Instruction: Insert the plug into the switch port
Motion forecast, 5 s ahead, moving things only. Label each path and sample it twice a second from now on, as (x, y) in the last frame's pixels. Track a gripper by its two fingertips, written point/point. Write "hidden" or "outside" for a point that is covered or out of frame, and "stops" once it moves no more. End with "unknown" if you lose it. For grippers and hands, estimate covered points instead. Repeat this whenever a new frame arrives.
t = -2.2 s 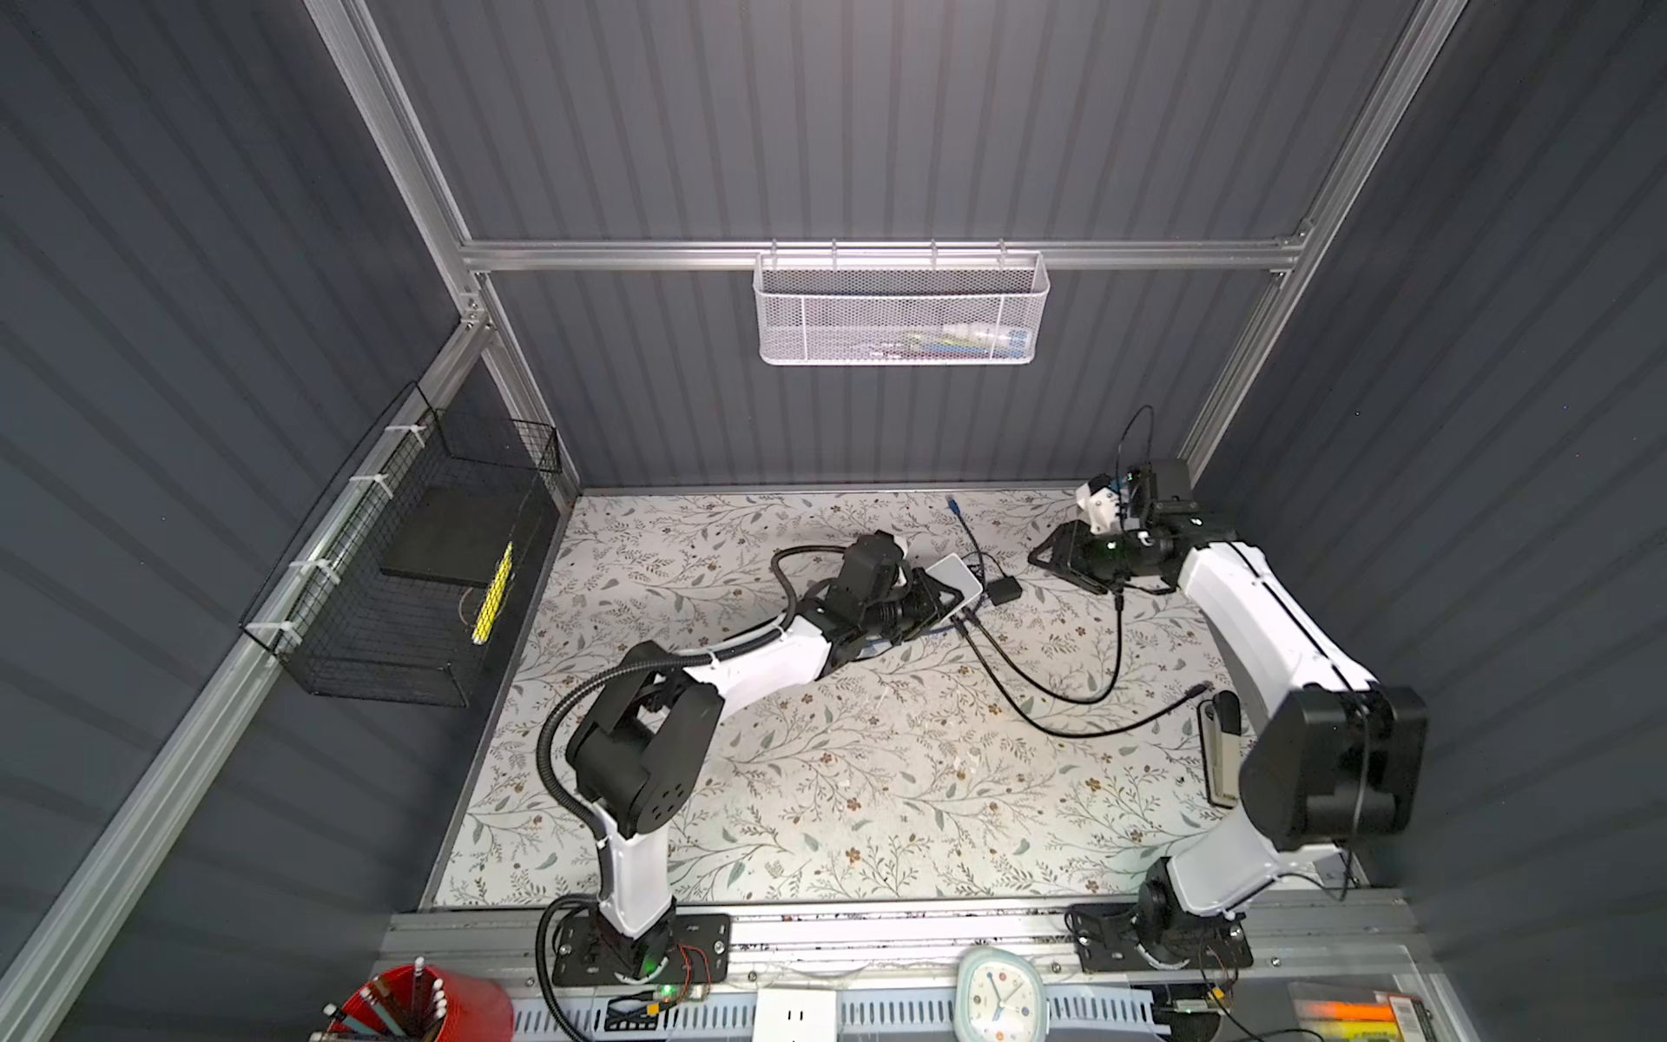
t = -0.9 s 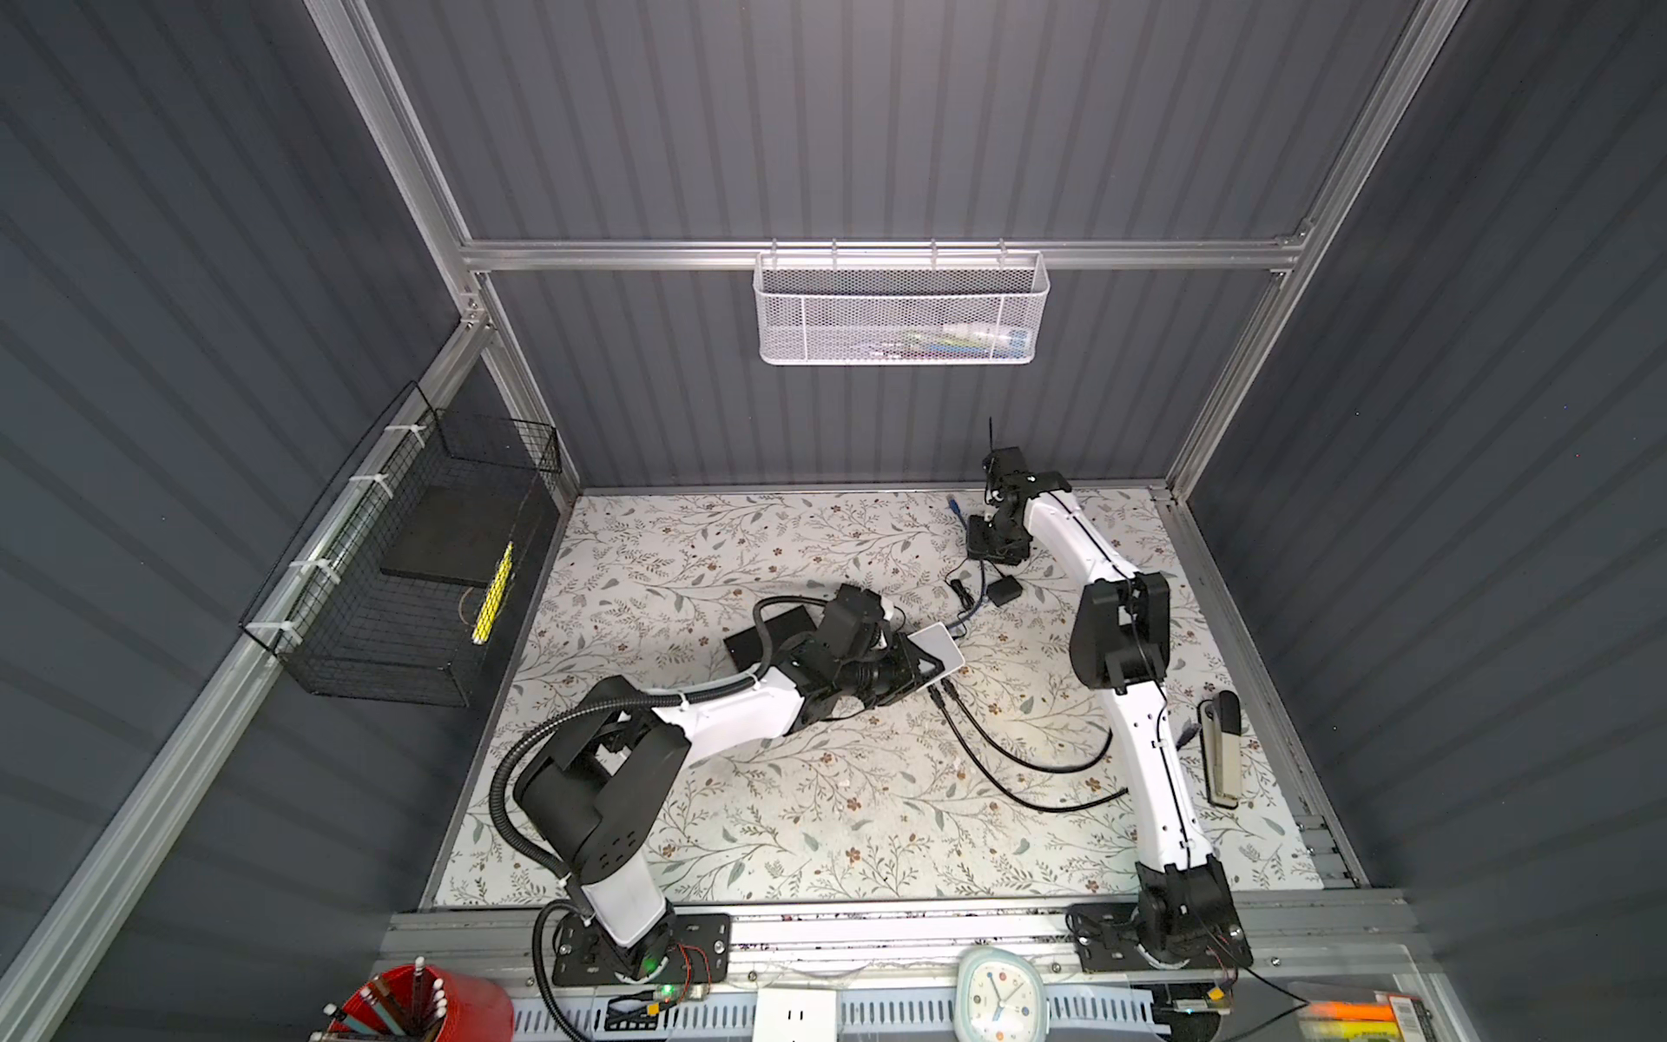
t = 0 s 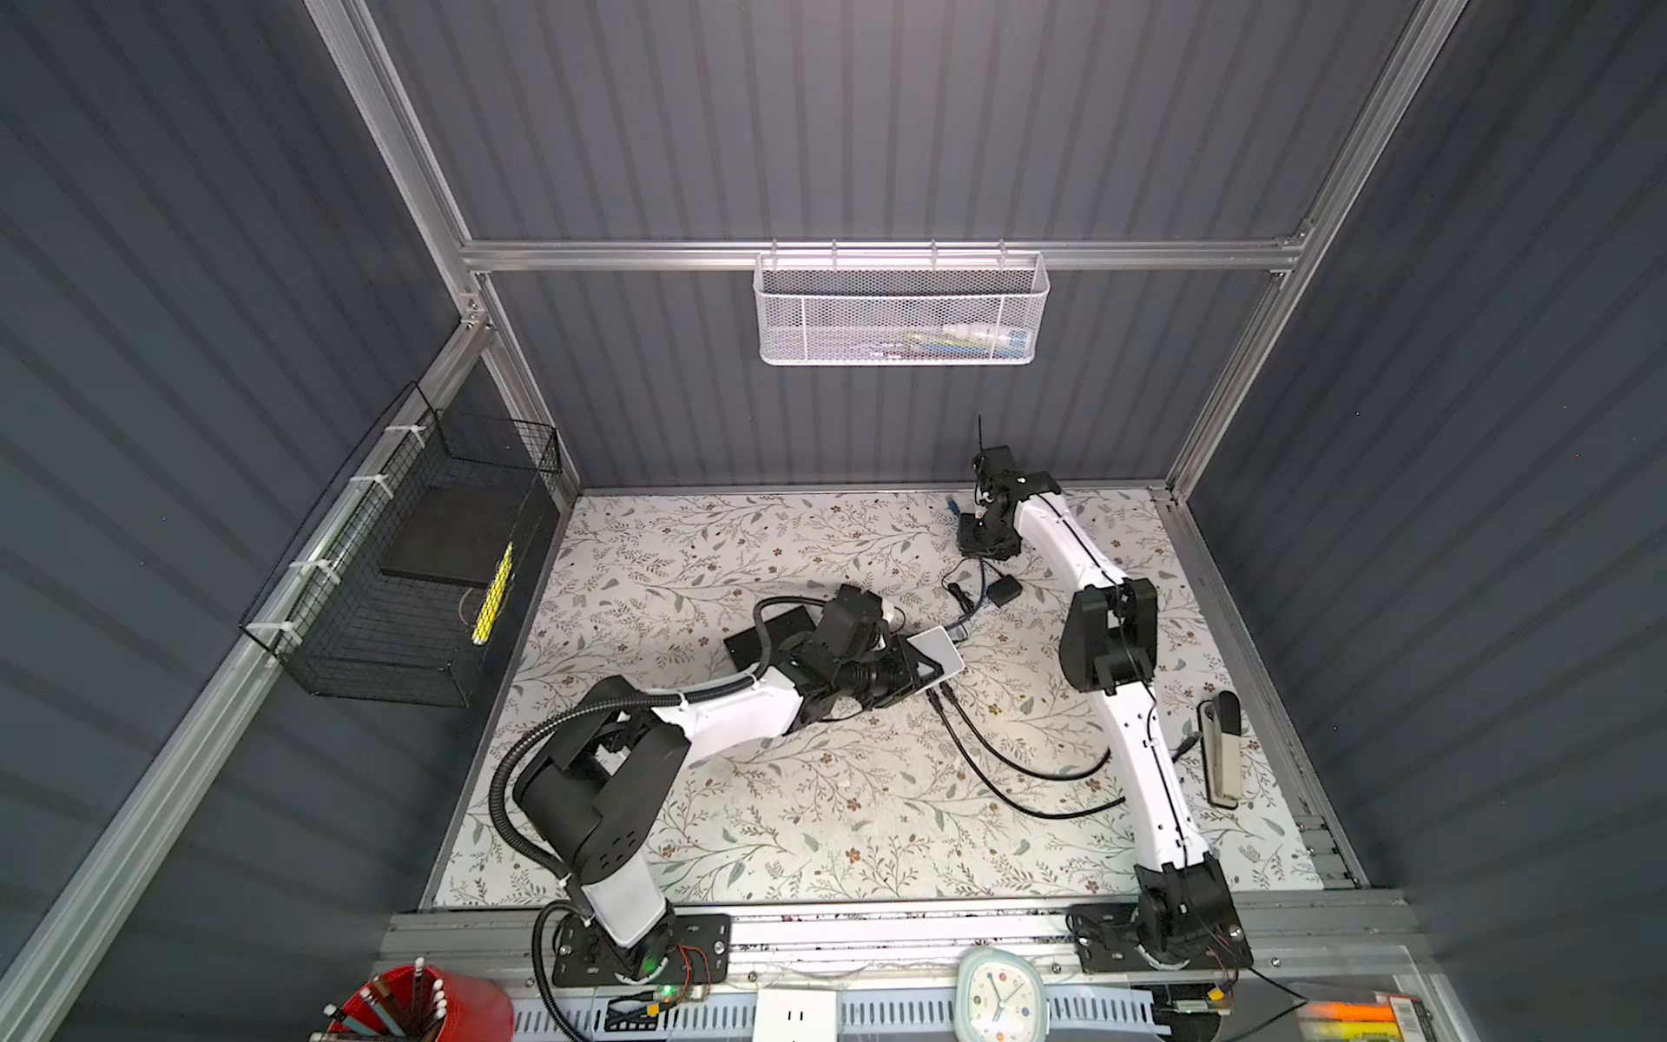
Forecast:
small white network switch: (935, 654) (935, 654) (958, 655) (974, 656) (973, 648) (974, 611) (976, 541) (948, 522) (968, 575) hidden hidden
blue ethernet cable: (972, 578) (957, 578) (936, 549) (920, 538) (917, 557) (914, 556) (906, 557) (901, 579) (901, 564) (892, 574) (888, 581)
black ethernet cable: (1047, 742) (1047, 742) (1070, 750) (1086, 757) (1087, 755) (1095, 719) (1114, 637) (1095, 613) (1099, 646) stops
black ethernet cable: (1052, 781) (1052, 781) (1067, 791) (1078, 797) (1078, 791) (1084, 754) (1101, 666) (1088, 629) (1103, 664) (1110, 679) (1110, 683)
black power adapter with cord: (1000, 589) (1000, 589) (990, 584) (982, 581) (982, 581) (981, 580) (978, 576) (969, 562) (962, 558) stops
robot's left gripper: (932, 677)/(942, 671) (935, 674)/(944, 669) (948, 671)/(956, 665) (976, 673)/(985, 668) (975, 667)/(984, 663) (986, 612)/(995, 606) (975, 550)/(982, 543) (941, 551)/(948, 543) (978, 585)/(987, 578) (965, 621)/(973, 613) (971, 642)/(981, 631)
robot's right gripper: (960, 554)/(979, 556) (958, 558)/(960, 558) (958, 491)/(959, 491) (914, 484)/(915, 485) (868, 543)/(874, 546) (1027, 465)/(1042, 473) (1061, 557)/(1078, 566) (1066, 600)/(1083, 608) (1059, 634)/(1077, 643) (1051, 658)/(1069, 666) (1050, 658)/(1068, 666)

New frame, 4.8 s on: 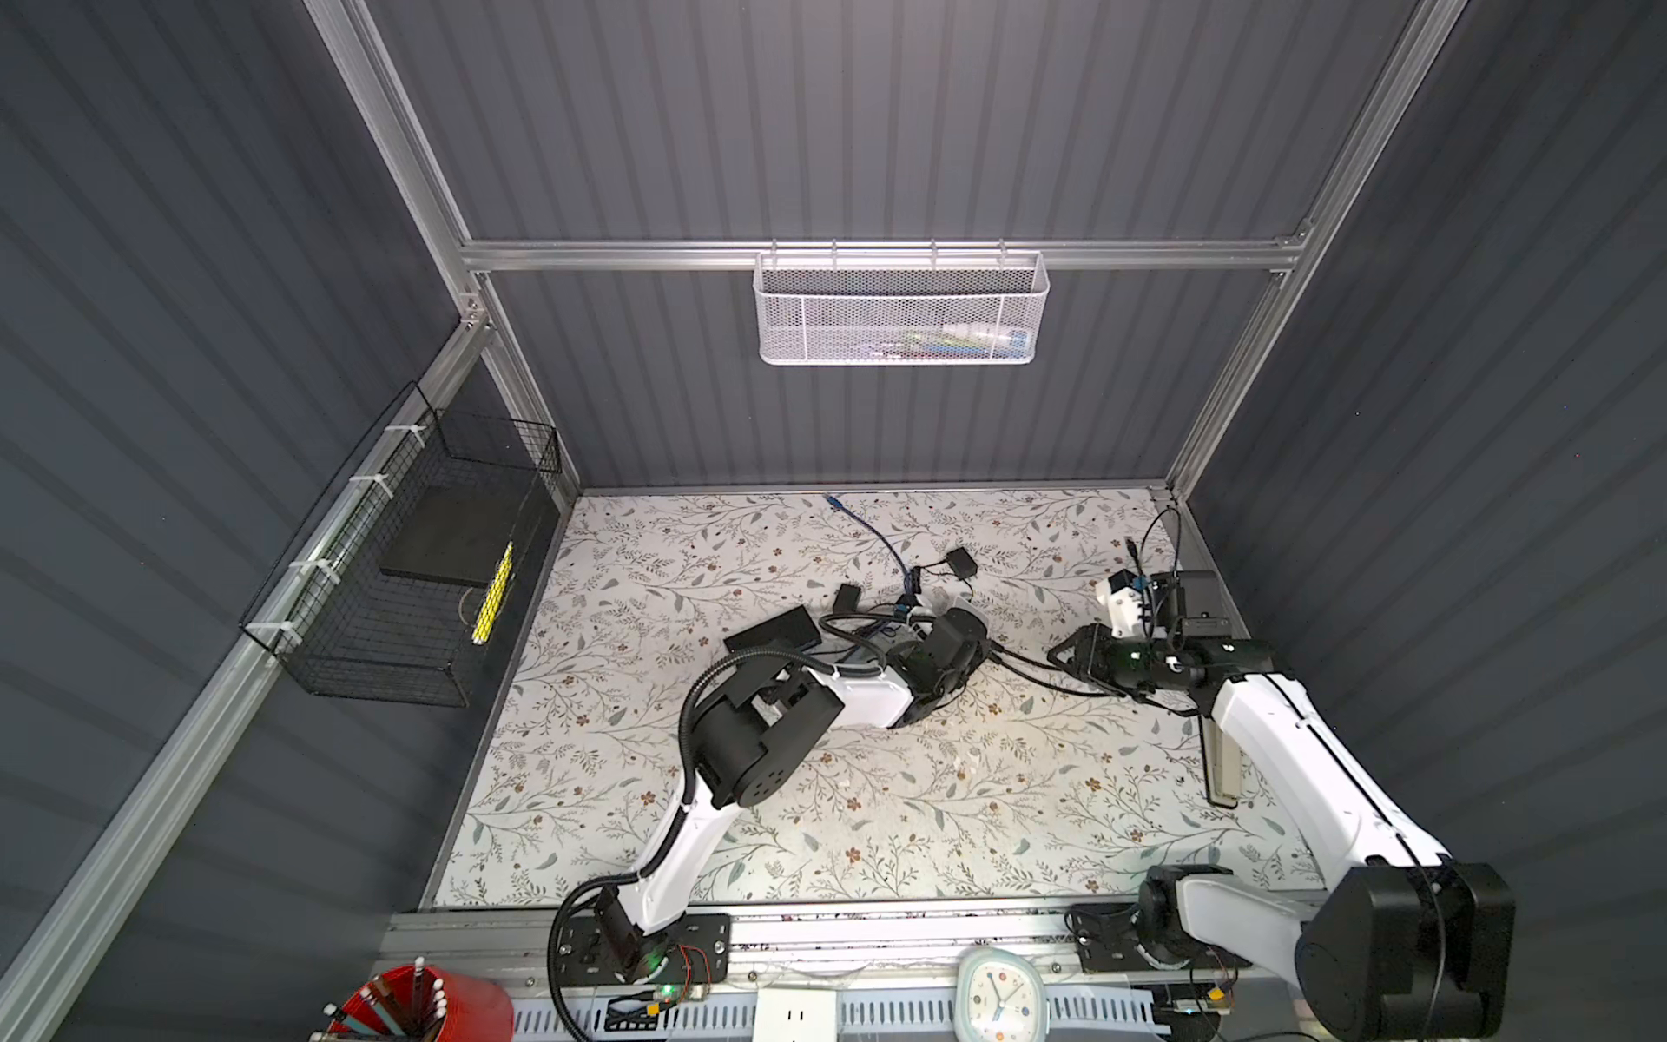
black network switch with blue ports: (771, 636) (771, 636) (771, 640) hidden (771, 646) (771, 645) (771, 641) (771, 641) (767, 641) (768, 647) (812, 624)
robot's left gripper: (972, 638)/(979, 629) (954, 659)/(983, 625) (892, 677)/(933, 636) (787, 649)/(849, 624) (741, 648)/(803, 642) (747, 637)/(807, 641) (750, 619)/(807, 629) (752, 630)/(808, 643) (746, 623)/(801, 638) (759, 630)/(795, 639) (790, 585)/(828, 599)
robot's right gripper: (1049, 657)/(1067, 665) (1049, 659)/(1068, 667) (1041, 660)/(1060, 669) (977, 654)/(998, 658) (915, 631)/(936, 632) (884, 620)/(904, 620) (892, 634)/(913, 633) (895, 635)/(916, 634) (906, 634)/(927, 633) (911, 636)/(931, 635) (914, 598)/(935, 602)

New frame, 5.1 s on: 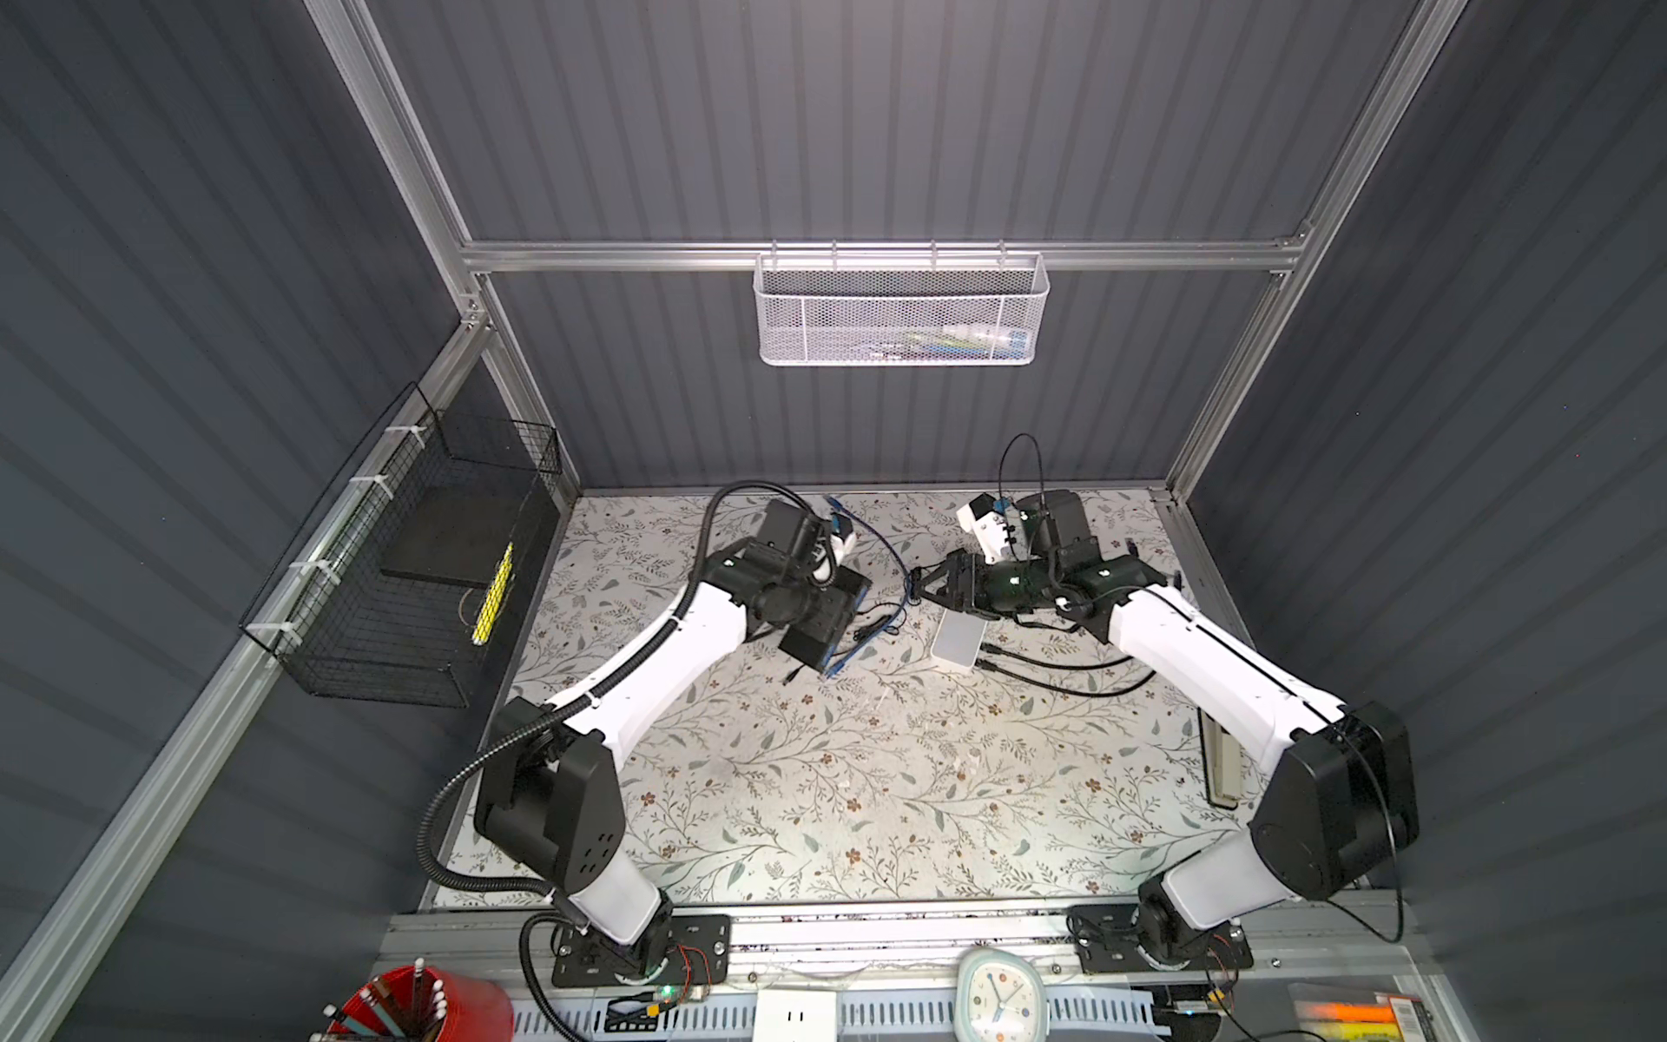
black network switch with blue ports: (823, 617) (836, 656) (835, 656) (833, 656) (831, 656) (832, 655) (860, 625) (904, 576) (895, 530) (867, 520) (849, 516)
robot's left gripper: (813, 596)/(849, 615) (829, 631)/(864, 654) (830, 630)/(865, 653) (825, 638)/(860, 661) (825, 633)/(860, 656) (831, 630)/(865, 653) (812, 600)/(870, 631) (809, 594)/(859, 582) (826, 574)/(854, 547) (848, 547)/(868, 524) (840, 529)/(852, 509)
robot's right gripper: (915, 590)/(936, 596) (902, 599)/(923, 611) (871, 608)/(891, 620) (850, 613)/(870, 623) (850, 620)/(872, 630) (849, 623)/(865, 632) (878, 616)/(888, 623) (932, 572)/(938, 580) (930, 526)/(933, 534) (886, 525)/(888, 533) (877, 528)/(879, 534)

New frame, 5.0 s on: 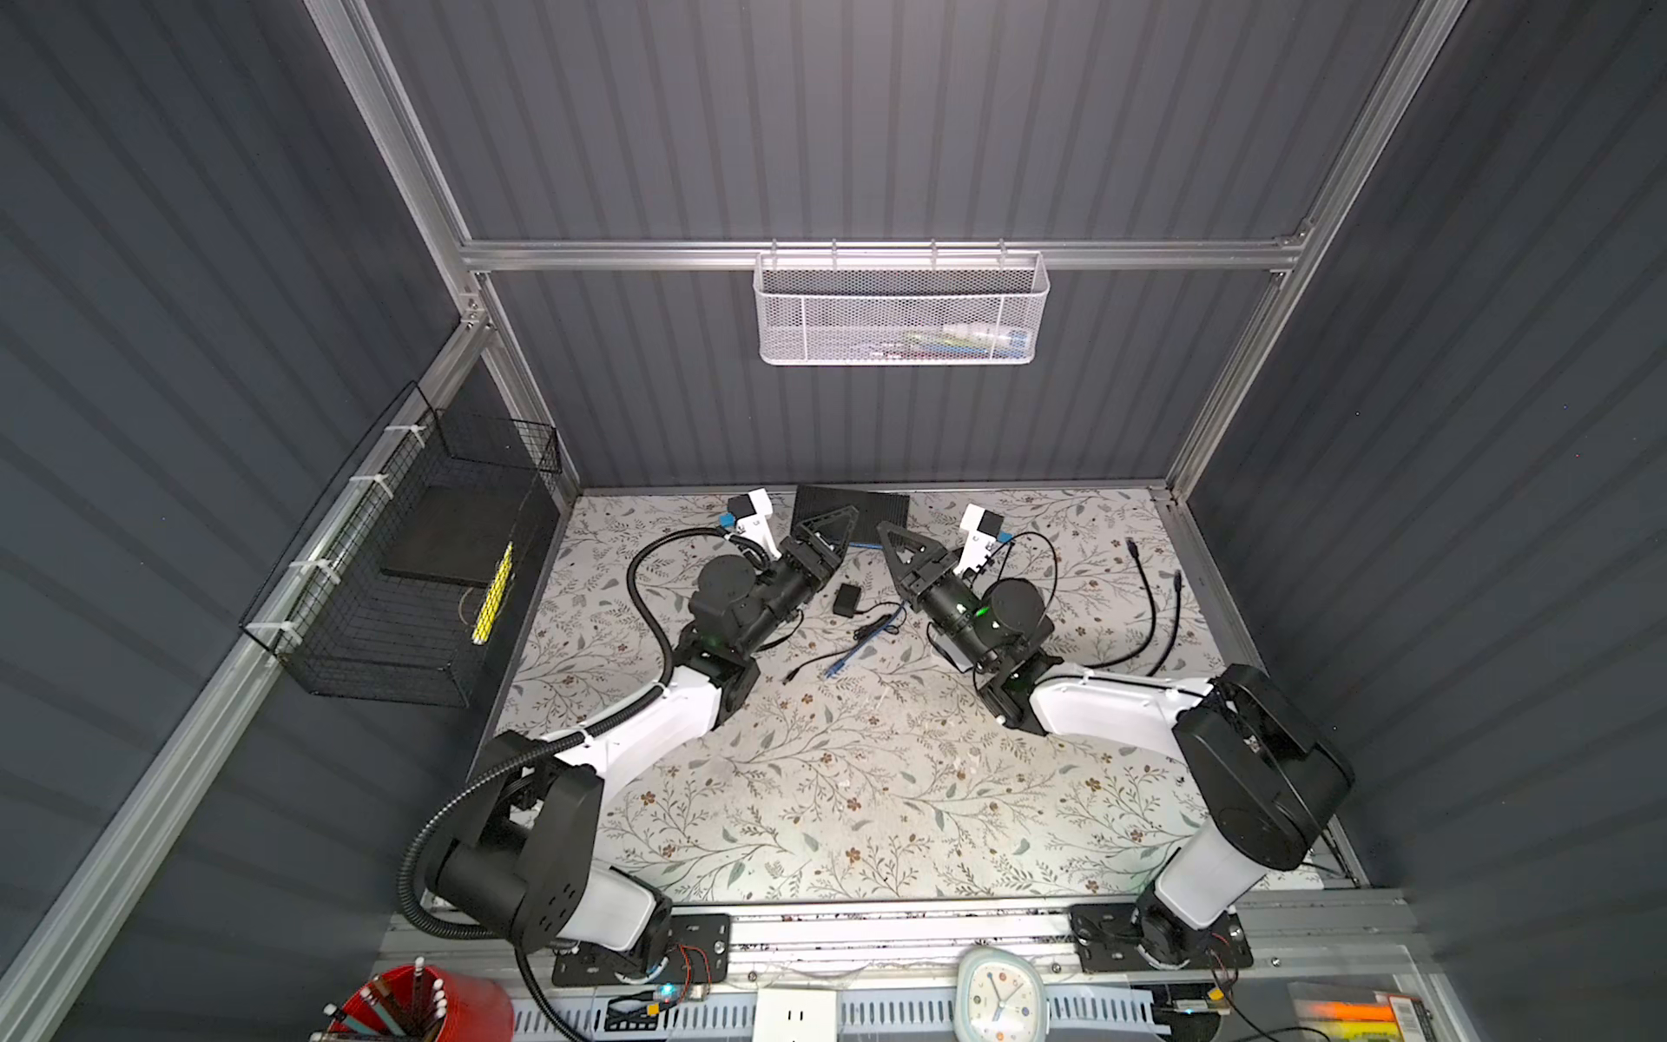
black network switch with blue ports: (849, 516) (836, 518) (818, 518) (808, 522) (784, 513) (805, 568) (716, 586) (695, 617) stops
robot's left gripper: (840, 529)/(852, 509) (831, 522)/(836, 507) (829, 514)/(832, 500) (826, 503)/(827, 495) (801, 507)/(807, 499) (815, 567)/(824, 561) (734, 584)/(742, 576) (710, 617)/(719, 608) stops
robot's right gripper: (877, 528)/(879, 534) (861, 534)/(862, 540) (841, 539)/(843, 544) (837, 535)/(837, 541) (869, 584)/(888, 588) (891, 657)/(916, 641) (847, 654)/(864, 634) (821, 670)/(833, 645) (833, 669)/(842, 643) (830, 660)/(838, 635) (833, 647)/(841, 624)

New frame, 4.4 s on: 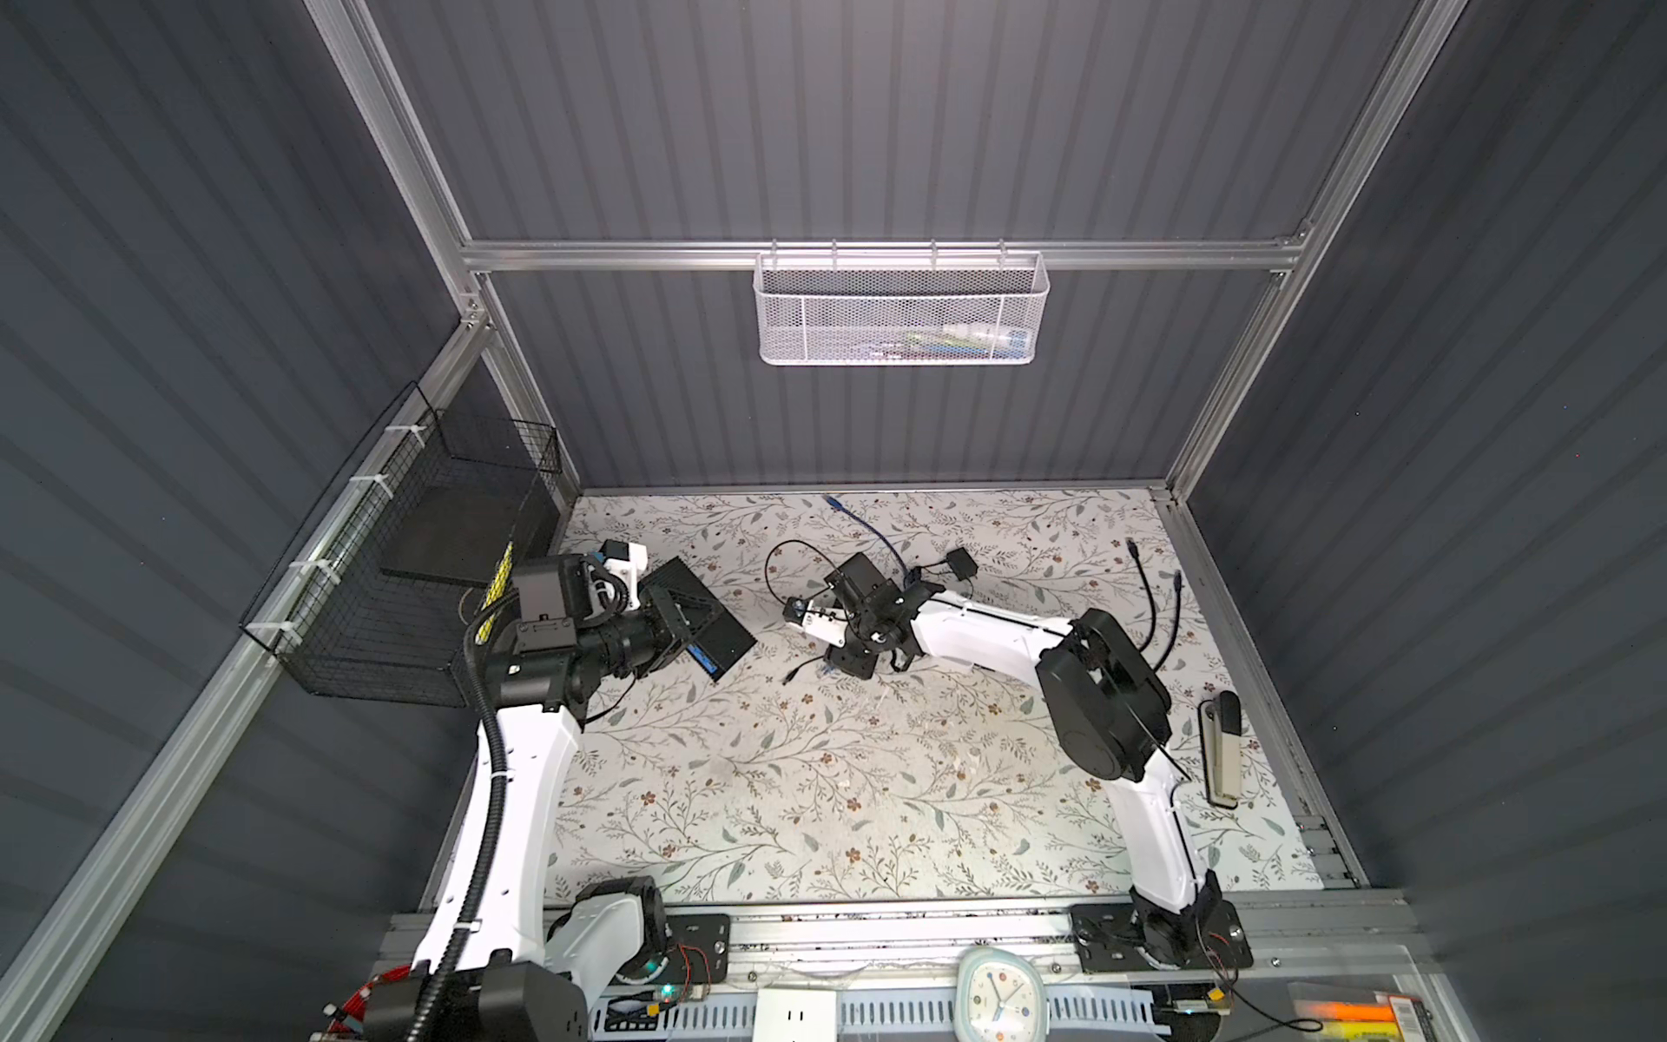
black network switch with blue ports: (695, 617) (695, 617) (695, 617) (698, 619) (700, 622) (701, 623) (701, 623) (701, 637) (702, 648) stops
blue ethernet cable: (888, 581) (888, 581) (888, 581) (886, 585) (886, 586) (886, 586) (886, 586) (876, 584) (898, 598) (916, 607) (917, 607)
black power adapter with cord: (849, 607) (849, 607) (849, 607) (849, 617) (849, 620) (849, 620) (849, 620) (845, 601) (888, 622) (915, 631) (951, 660)
robot's left gripper: (711, 616)/(719, 607) (711, 617)/(719, 608) (711, 616)/(719, 607) (712, 617)/(720, 608) (714, 620)/(722, 611) (715, 618)/(722, 609) (714, 619)/(721, 610) (711, 632)/(719, 623) (716, 643)/(723, 633) stops
robot's right gripper: (830, 664)/(839, 639) (831, 642)/(839, 618) (836, 654)/(844, 631) (841, 665)/(848, 641) (837, 673)/(844, 649) (828, 688)/(834, 664) (831, 685)/(833, 678) (833, 619)/(833, 618) (886, 547)/(887, 545) (891, 541)/(892, 540) (960, 513)/(961, 512)

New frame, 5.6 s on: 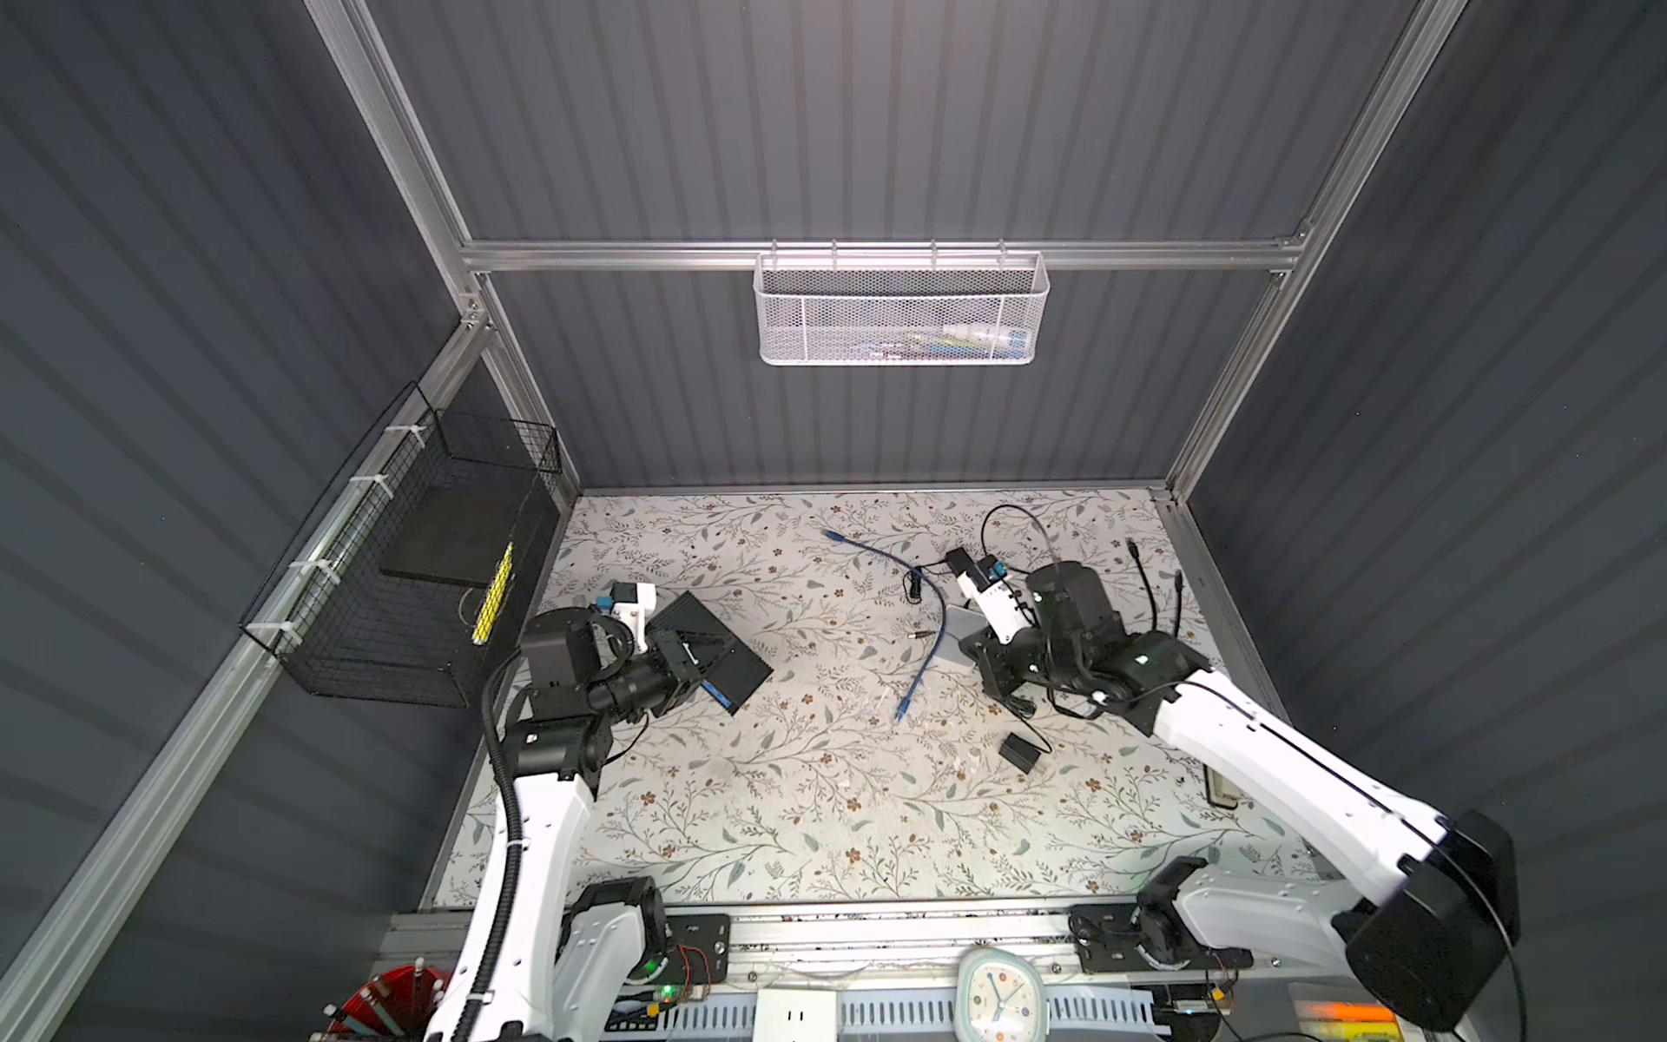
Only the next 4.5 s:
robot's right gripper: (963, 646)/(964, 645) (934, 681)/(935, 680) (929, 685)/(938, 681) (919, 682)/(934, 669) (897, 690)/(909, 671) (891, 688)/(902, 669) stops

